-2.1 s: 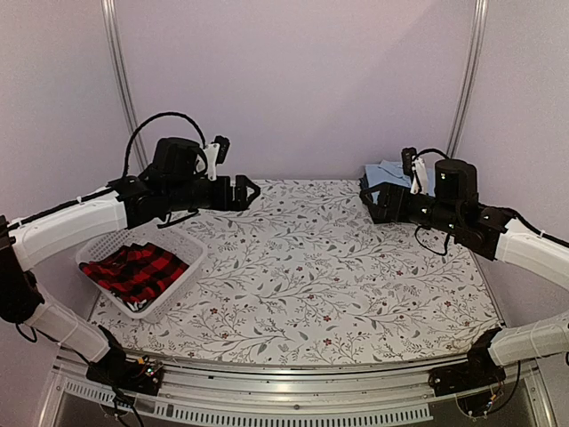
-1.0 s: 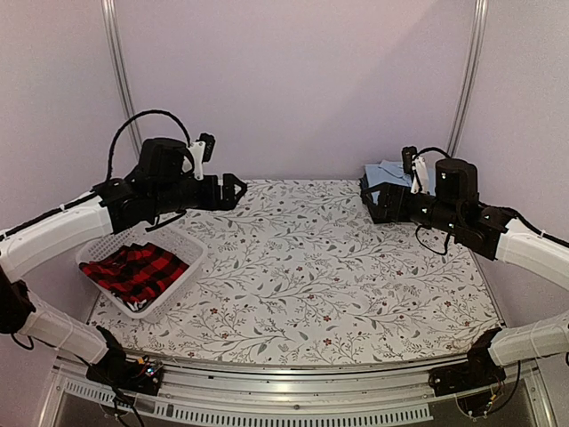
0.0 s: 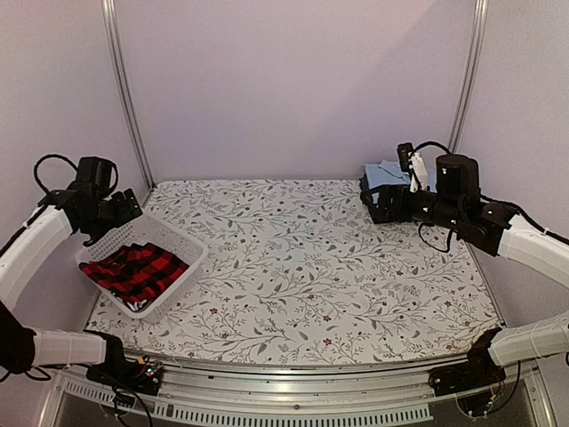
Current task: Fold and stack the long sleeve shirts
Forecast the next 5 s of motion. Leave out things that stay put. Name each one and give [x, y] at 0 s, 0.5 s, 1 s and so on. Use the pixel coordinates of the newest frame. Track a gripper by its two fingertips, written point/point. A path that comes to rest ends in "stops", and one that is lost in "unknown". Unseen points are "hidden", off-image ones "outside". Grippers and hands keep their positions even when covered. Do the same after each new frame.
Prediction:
red and black plaid shirt: [136, 271] [139, 271] [137, 277] [131, 253] [126, 228] [141, 161] [213, 143] [276, 201] [297, 270] [298, 272] [298, 278]
robot's left gripper: [106, 227]/[137, 209] [100, 270]/[123, 247] [104, 279]/[125, 257] [123, 269]/[124, 269] [117, 216]/[118, 216] [116, 132]/[117, 131] [186, 86]/[187, 85] [281, 179]/[282, 178] [295, 235]/[296, 235] [284, 236]/[305, 233] [262, 250]/[288, 248]
robot's right gripper: [361, 196]/[389, 193] [360, 197]/[388, 194] [359, 196]/[386, 193] [359, 196]/[386, 192] [359, 195]/[386, 192] [355, 190]/[382, 186] [355, 183]/[382, 180] [362, 179]/[390, 176] [362, 194]/[392, 193] [361, 197]/[391, 196] [361, 202]/[390, 201]

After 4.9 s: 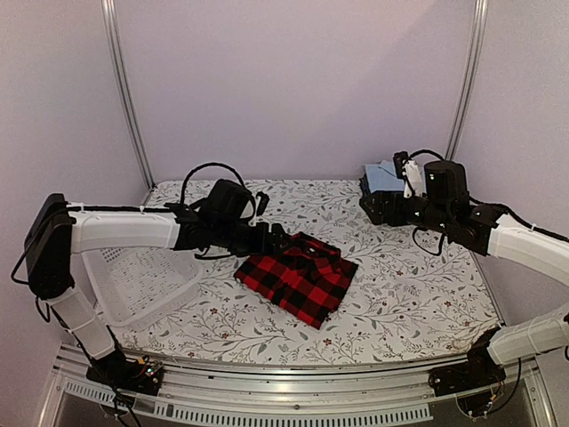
red and black plaid shirt: [298, 278] [298, 278] [298, 278] [298, 278] [298, 278] [298, 278] [298, 278] [310, 282] [310, 282] [309, 281] [310, 274]
white plastic basket: [142, 270] [142, 269] [143, 265] [144, 262] [145, 257] stops
robot's left gripper: [265, 247]/[291, 245] [239, 275]/[266, 273] [216, 279]/[244, 274] [209, 264]/[236, 256] [218, 246]/[246, 242] [235, 256]/[264, 255] [248, 276]/[274, 279] [274, 297]/[280, 298] [268, 275]/[287, 277] [273, 246]/[294, 247] [296, 236]/[296, 236]
robot's right gripper: [361, 202]/[391, 201] [359, 207]/[389, 205] [358, 225]/[387, 223] [357, 241]/[385, 238] [356, 269]/[385, 266] [353, 278]/[380, 278] [351, 281]/[375, 281] [356, 269]/[376, 269] [344, 251]/[368, 250] [324, 251]/[348, 249] [334, 247]/[336, 247]

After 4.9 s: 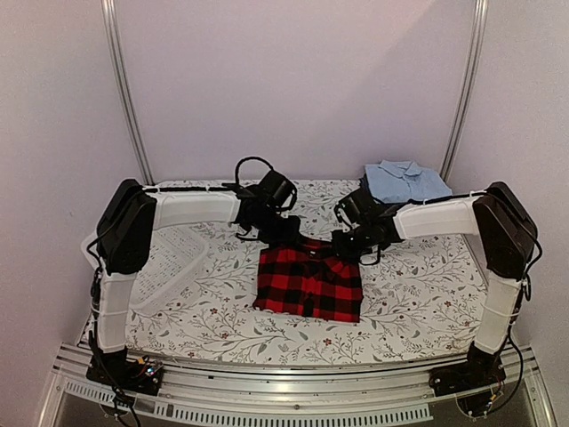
red and black plaid shirt: [309, 280] [315, 234] [339, 196] [336, 219] [334, 232] [330, 227] [325, 223] [350, 177] [332, 254] [334, 266] [336, 270]
robot's left gripper: [294, 240]/[294, 240] [312, 170]/[312, 170] [326, 126]/[326, 126] [339, 93]/[339, 93] [348, 122]/[348, 122] [309, 131]/[309, 132] [326, 105]/[326, 105] [295, 73]/[295, 73] [260, 136]/[272, 124] [249, 207]/[267, 198] [264, 275]/[284, 274]
robot's right gripper: [333, 250]/[338, 250] [331, 212]/[353, 211] [373, 159]/[401, 161] [404, 137]/[434, 140] [403, 137]/[435, 138] [314, 246]/[324, 220] [298, 201]/[308, 196] [363, 135]/[364, 135] [344, 191]/[354, 192] [344, 226]/[368, 227] [353, 255]/[377, 255]

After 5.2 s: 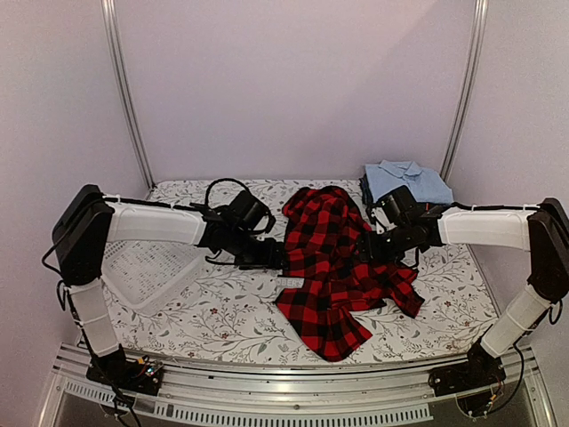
red and black plaid shirt: [336, 270] [336, 270] [336, 270] [336, 270] [336, 270] [336, 270] [336, 270] [326, 263] [309, 252] [303, 246] [298, 240]
white plastic basket: [145, 257] [145, 257] [125, 277] [114, 280] [108, 279] stops
robot's left gripper: [264, 265]/[286, 264] [226, 236]/[248, 232] [192, 263]/[215, 258] [165, 260]/[186, 251] [205, 257]/[229, 252] [257, 272]/[281, 269] [278, 281]/[294, 279] [267, 279]/[267, 279] [202, 226]/[202, 226] [201, 177]/[201, 177] [195, 184]/[214, 179]
robot's right gripper: [351, 255]/[375, 254] [350, 253]/[373, 252] [349, 255]/[372, 254] [349, 260]/[372, 259] [351, 258]/[375, 257] [351, 255]/[375, 253] [351, 259]/[371, 257] [364, 250]/[364, 250] [381, 229]/[381, 229] [392, 196]/[395, 196] [360, 211]/[384, 208]

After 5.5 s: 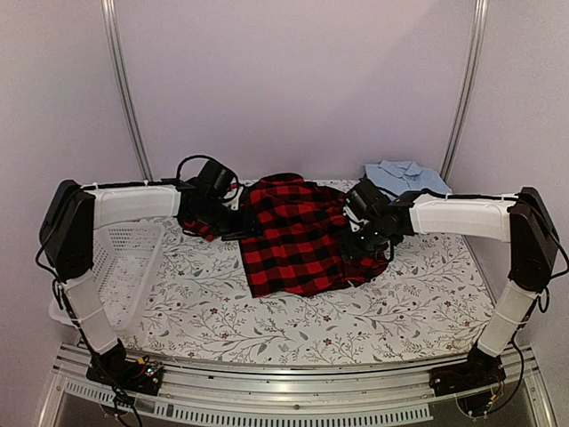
red and black plaid shirt: [293, 234] [291, 235] [281, 244] [268, 254] [264, 256] [264, 256] [265, 257] [269, 260] [271, 264] [271, 267] [271, 269]
robot's left gripper: [248, 237]/[262, 234] [267, 278]/[280, 277] [237, 303]/[250, 301] [200, 312]/[214, 308] [182, 320]/[197, 315] [202, 296]/[218, 291] [248, 296]/[263, 296] [240, 313]/[254, 313] [235, 318]/[248, 318] [232, 311]/[246, 313] [269, 291]/[283, 292]
robot's right gripper: [340, 253]/[363, 247] [337, 253]/[360, 247] [342, 263]/[366, 257] [303, 289]/[329, 278] [278, 319]/[305, 306] [290, 325]/[306, 318] [311, 307]/[312, 307] [397, 220]/[397, 220] [420, 134]/[420, 134] [420, 188]/[427, 188] [389, 222]/[413, 222]

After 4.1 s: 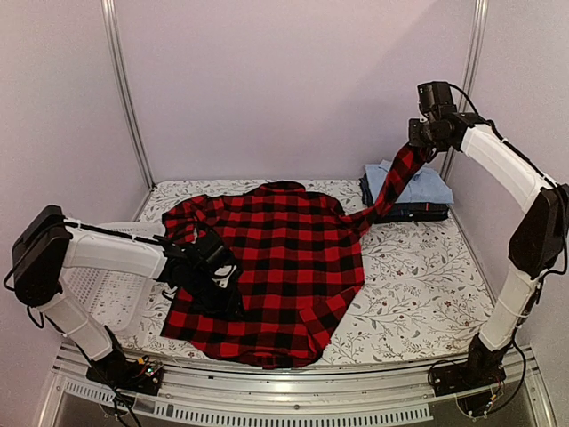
robot's left gripper: [232, 319]/[246, 320] [237, 303]/[252, 304] [280, 302]/[294, 304] [306, 322]/[319, 323] [325, 314]/[331, 314] [362, 349]/[366, 351] [315, 312]/[327, 313] [306, 307]/[319, 307] [318, 310]/[319, 310] [350, 329]/[350, 329] [375, 339]/[387, 342]
robot's right gripper: [422, 135]/[423, 135] [421, 205]/[436, 205] [382, 235]/[405, 235] [381, 250]/[403, 251] [385, 252]/[406, 254] [389, 253]/[410, 255] [388, 257]/[410, 258] [388, 257]/[410, 258] [388, 258]/[410, 258] [388, 258]/[411, 258] [388, 262]/[414, 263]

